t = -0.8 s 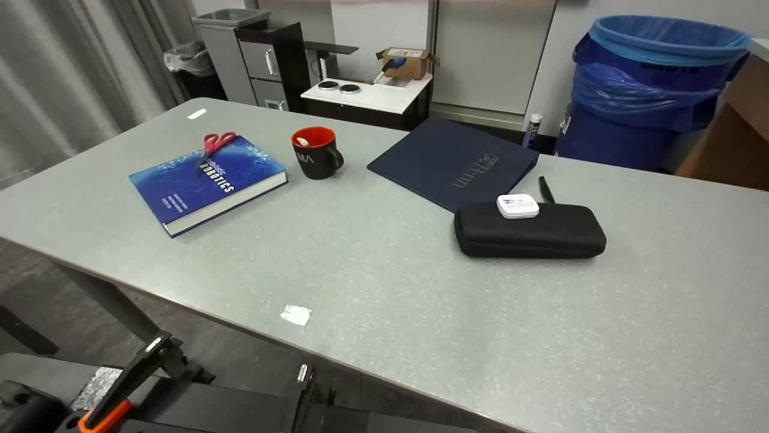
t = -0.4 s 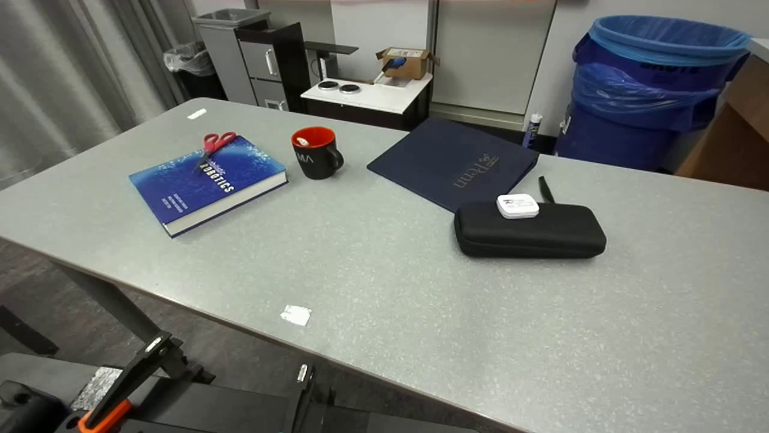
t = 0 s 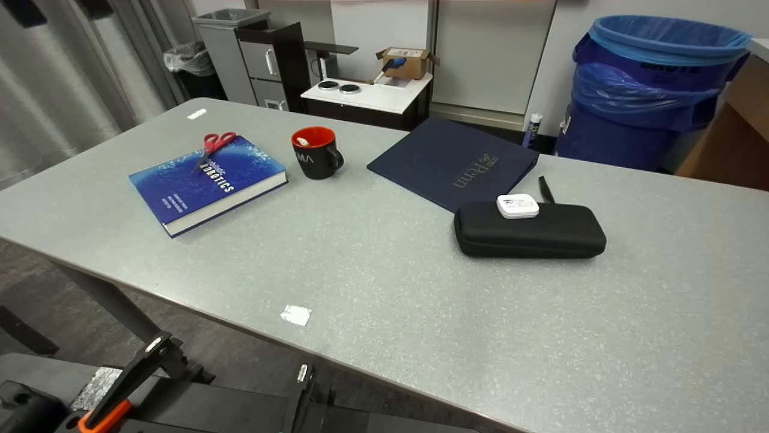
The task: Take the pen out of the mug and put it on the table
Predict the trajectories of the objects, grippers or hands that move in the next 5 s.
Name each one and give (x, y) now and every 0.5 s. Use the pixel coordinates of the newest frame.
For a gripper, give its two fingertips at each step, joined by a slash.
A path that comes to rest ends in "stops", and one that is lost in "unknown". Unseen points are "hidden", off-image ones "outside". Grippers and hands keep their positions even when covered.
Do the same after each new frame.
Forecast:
white pen: (314, 152) (314, 152) (314, 152) (314, 152) (314, 152) (314, 152) (314, 152) (314, 149) (310, 147) (298, 147) (305, 158)
black robot gripper: (35, 24)/(99, 17) (72, 6)/(130, 2) (163, 46)/(212, 45) (258, 90)/(298, 92) (271, 110)/(310, 112) (279, 129)/(316, 130) (289, 143)/(317, 143) (300, 144)/(312, 142) (296, 140)/(302, 138) (276, 140)/(283, 137) (276, 147)/(286, 143)

